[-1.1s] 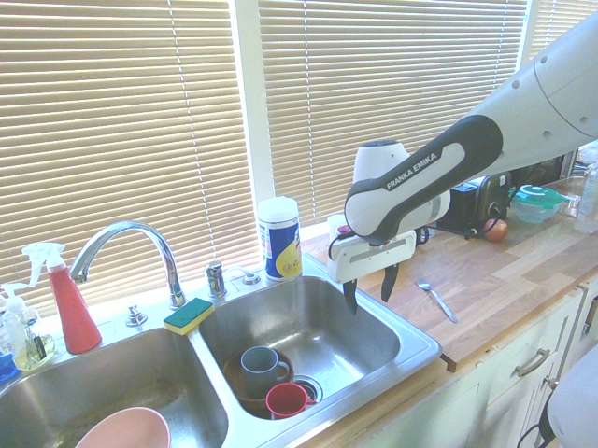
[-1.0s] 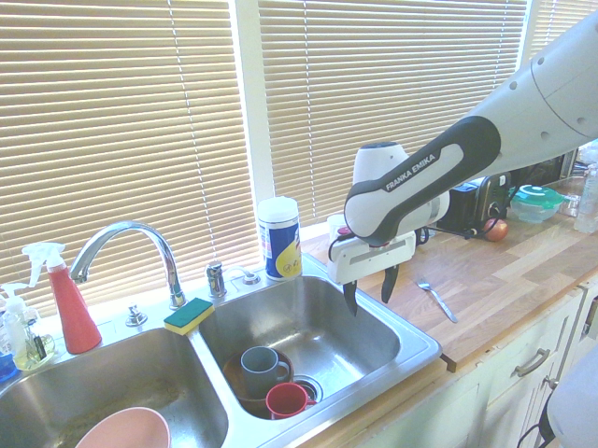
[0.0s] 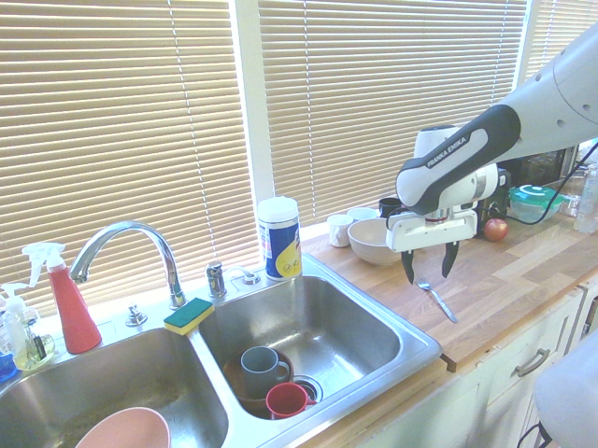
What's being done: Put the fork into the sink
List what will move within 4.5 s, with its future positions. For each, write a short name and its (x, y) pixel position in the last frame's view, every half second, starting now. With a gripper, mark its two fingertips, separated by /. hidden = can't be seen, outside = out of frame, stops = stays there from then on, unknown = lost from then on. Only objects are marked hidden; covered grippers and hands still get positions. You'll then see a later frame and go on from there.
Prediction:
silver fork: (437, 300) (437, 300) (437, 300) (437, 300) (435, 300) (418, 269) (363, 272) (314, 308) (313, 357) (314, 373)
robot gripper: (412, 284)/(445, 277) (430, 292)/(461, 287) (424, 293)/(450, 288) (429, 298)/(442, 296) (431, 302)/(436, 301) (416, 273)/(420, 272) (362, 275)/(365, 274) (313, 310)/(316, 308) (311, 357)/(314, 356) (312, 374)/(316, 372)

